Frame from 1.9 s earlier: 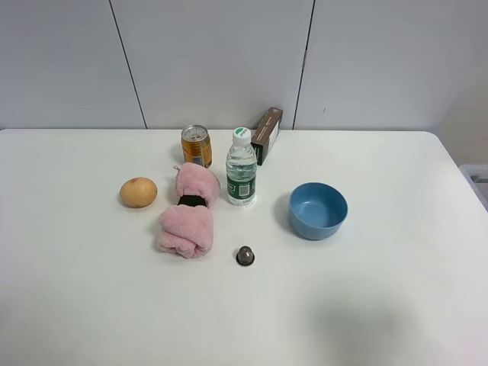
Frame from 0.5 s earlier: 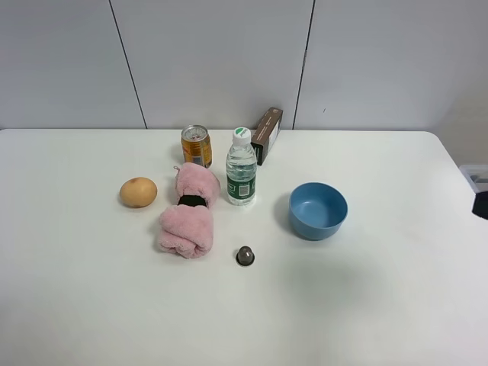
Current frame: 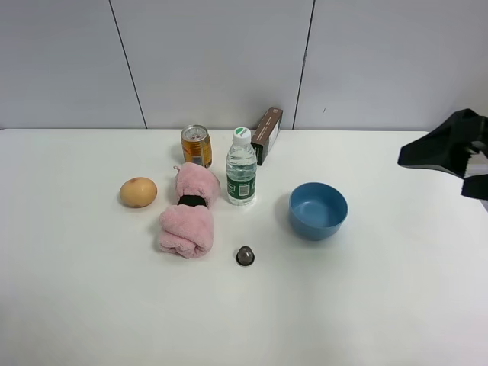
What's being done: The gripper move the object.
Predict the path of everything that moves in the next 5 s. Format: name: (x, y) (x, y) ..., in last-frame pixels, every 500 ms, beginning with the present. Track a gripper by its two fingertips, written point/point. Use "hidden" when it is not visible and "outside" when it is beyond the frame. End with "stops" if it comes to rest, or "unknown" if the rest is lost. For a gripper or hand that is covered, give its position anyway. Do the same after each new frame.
black robot gripper: (398, 162)/(461, 194) (256, 162)/(318, 187) (187, 167)/(249, 191) (192, 172)/(251, 195) (182, 171)/(243, 183) (175, 174)/(238, 179) (173, 184)/(234, 187) (168, 196)/(228, 197) (168, 205)/(225, 204) (168, 202)/(222, 201) (166, 210)/(220, 208)

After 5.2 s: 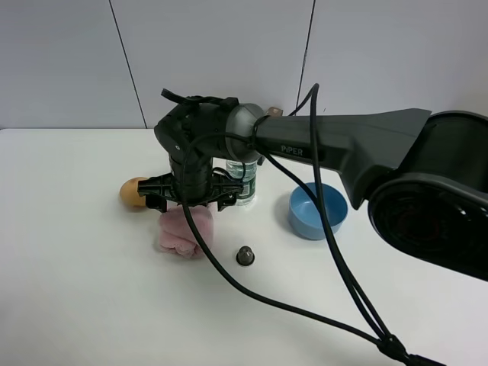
rolled pink towel with black band: (190, 210) (190, 210) (191, 211) (193, 211) (194, 211) (195, 211) (193, 194) (184, 157) (253, 62) (343, 33) (414, 69)
black robot gripper: (165, 213)/(219, 211) (152, 224)/(208, 224) (161, 229)/(215, 229) (167, 231)/(218, 230) (174, 231)/(212, 229) (183, 232)/(206, 230) (185, 218)/(208, 213) (182, 187)/(205, 180) (258, 95)/(281, 89) (348, 63)/(369, 56) (419, 96)/(439, 88)

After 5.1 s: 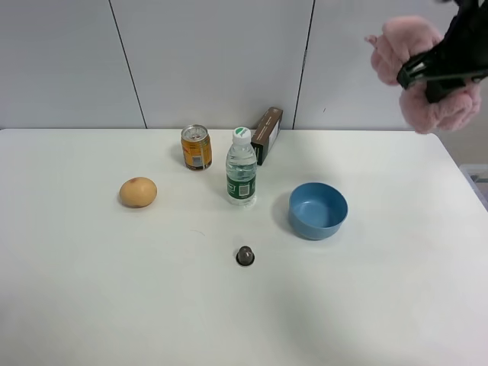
rolled pink towel with black band: (425, 75) (390, 129) (367, 158) (360, 167) stops
black robot gripper: (431, 101)/(450, 93) (396, 152)/(412, 145) (373, 177)/(387, 171) (360, 183)/(387, 173) (362, 178)/(407, 163) (420, 149)/(451, 135) (469, 124)/(486, 111) outside outside outside outside

